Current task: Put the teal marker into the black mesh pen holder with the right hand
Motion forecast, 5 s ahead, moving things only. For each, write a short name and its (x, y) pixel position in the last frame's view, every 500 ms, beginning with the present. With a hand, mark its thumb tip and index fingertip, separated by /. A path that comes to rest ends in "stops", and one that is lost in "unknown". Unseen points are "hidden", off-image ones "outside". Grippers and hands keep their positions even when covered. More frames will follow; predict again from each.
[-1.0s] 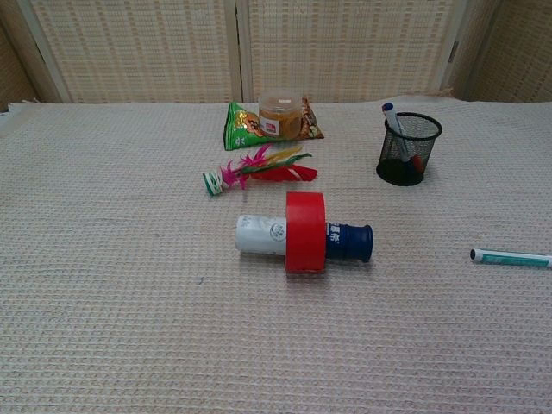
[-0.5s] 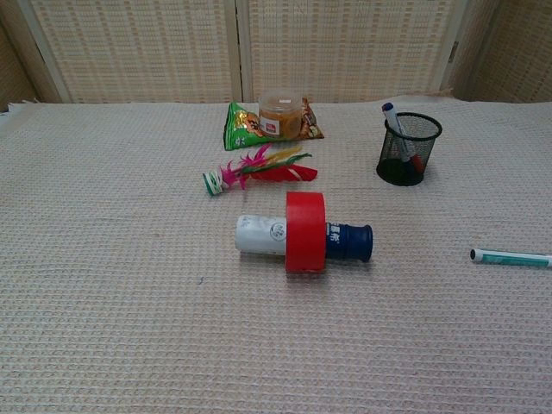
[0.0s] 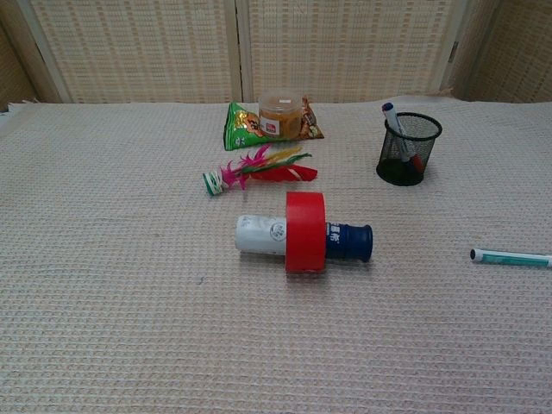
teal marker: (522, 259) (522, 259) (522, 259) (522, 259) (522, 259) (522, 260) (521, 260) (518, 259) (512, 248) (500, 219) (467, 94)
right robot hand: outside (550, 237)/(538, 193) (536, 273)/(491, 231) (514, 265)/(483, 235) (514, 268)/(484, 238) (509, 268)/(494, 247) (506, 267)/(502, 250) (504, 266)/(502, 249) (497, 256)/(496, 238) (483, 226)/(484, 208) (460, 91)/(444, 75)

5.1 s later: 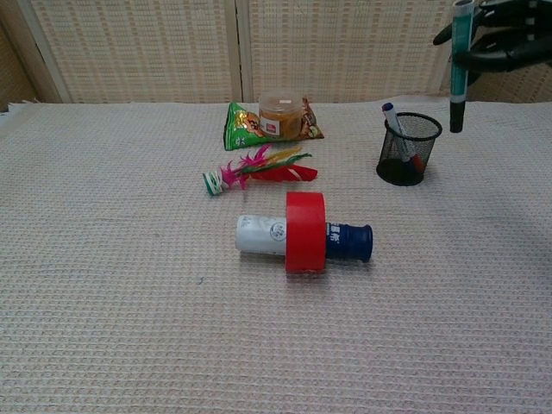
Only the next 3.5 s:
teal marker: (460, 65) (474, 13) (454, 41) (437, 75) (424, 100) (414, 123) (406, 137) (404, 140)
right robot hand: (455, 59)/(435, 43) (474, 0)/(452, 0) (452, 26)/(440, 21) (432, 65)/(426, 58) (418, 91)/(415, 84) (413, 100)/(408, 81) (416, 66)/(406, 34) outside

